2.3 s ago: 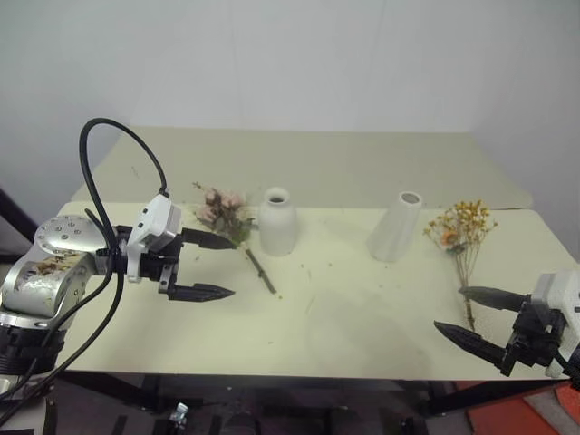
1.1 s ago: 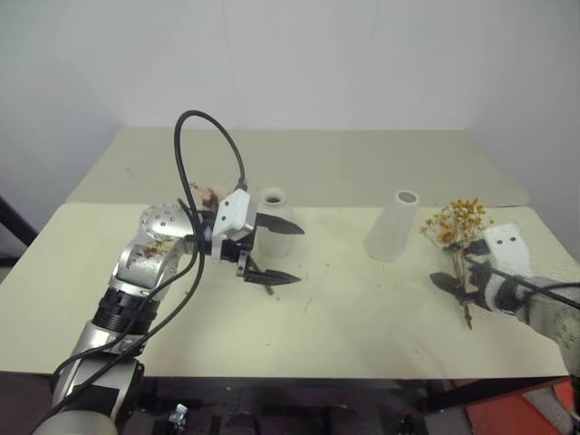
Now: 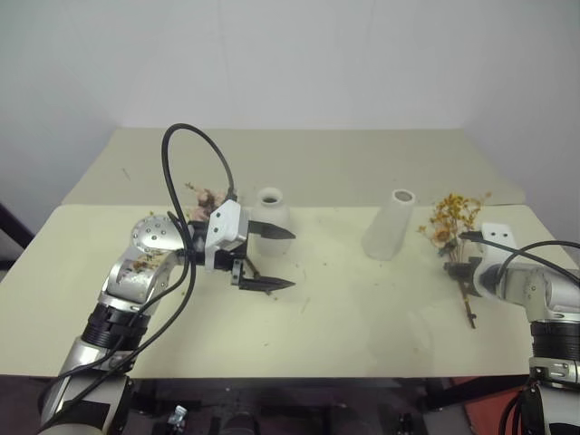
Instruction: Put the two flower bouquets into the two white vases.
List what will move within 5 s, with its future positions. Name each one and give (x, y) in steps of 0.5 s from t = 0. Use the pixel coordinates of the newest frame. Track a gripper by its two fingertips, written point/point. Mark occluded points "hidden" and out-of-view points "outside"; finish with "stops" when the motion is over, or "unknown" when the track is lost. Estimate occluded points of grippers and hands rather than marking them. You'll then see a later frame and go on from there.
yellow flower bouquet: (457, 245) (527, 111) (531, 54) (506, 66) (488, 73) (467, 93) (443, 115) (422, 132) (433, 141) (425, 152) (422, 161)
left gripper: (296, 237)/(295, 284) (295, 237)/(294, 283) (293, 237)/(293, 284) (290, 238)/(291, 285) (289, 239)/(289, 287) (289, 241)/(289, 288) (289, 242)/(289, 289) (290, 243)/(290, 290) (272, 238)/(276, 272) (250, 232)/(259, 249) (234, 224)/(246, 230)
right gripper: (454, 256)/(444, 266) (499, 158)/(492, 160) (491, 82)/(486, 80) (460, 105)/(455, 104) (438, 117)/(433, 116) (419, 138)/(414, 137) (418, 158)/(401, 159) (430, 170)/(393, 172) (429, 187)/(396, 200) (417, 207)/(390, 234) (397, 224)/(375, 263)

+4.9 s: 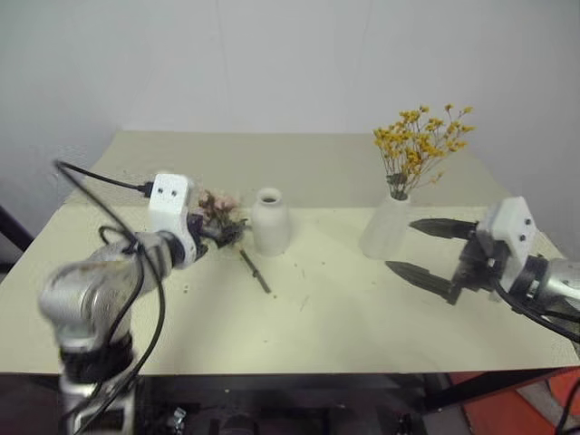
yellow flower bouquet: (419, 161) (432, 160) (435, 161) (435, 161) (435, 161) (435, 161) (435, 161) (432, 161) stops
pink rose bouquet: (227, 228) (232, 228) (234, 227) (235, 227) (238, 227) (209, 179) (167, 76) (207, 33) (252, 54) (258, 76) (260, 96)
left gripper: (232, 227)/(245, 230) (238, 224)/(252, 230) (239, 234)/(259, 235) (239, 239)/(262, 239) (242, 235)/(257, 235) (220, 195)/(225, 196) (191, 100)/(196, 100) (230, 59)/(236, 59) (268, 90)/(273, 90) (272, 121)/(276, 123) (271, 149)/(276, 151)
right gripper: (408, 224)/(384, 262) (374, 224)/(355, 264) (374, 225)/(354, 263) (377, 226)/(355, 264) (379, 230)/(356, 267) (381, 232)/(357, 268) (381, 229)/(355, 261) (383, 228)/(352, 258) (387, 235)/(356, 264) stops

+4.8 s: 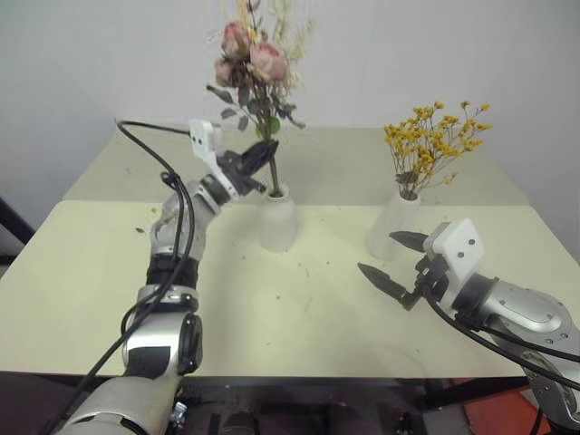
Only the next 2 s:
pink rose bouquet: (262, 89) (253, 107) (238, 125) (247, 131) (252, 131)
left gripper: (274, 140)/(278, 142) (265, 160)/(277, 166) (248, 171)/(281, 190) (236, 176)/(258, 206) (207, 206)/(219, 244)
right gripper: (389, 235)/(358, 264) (389, 236)/(358, 265) (386, 238)/(356, 267) (393, 235)/(362, 264) (426, 237)/(393, 264)

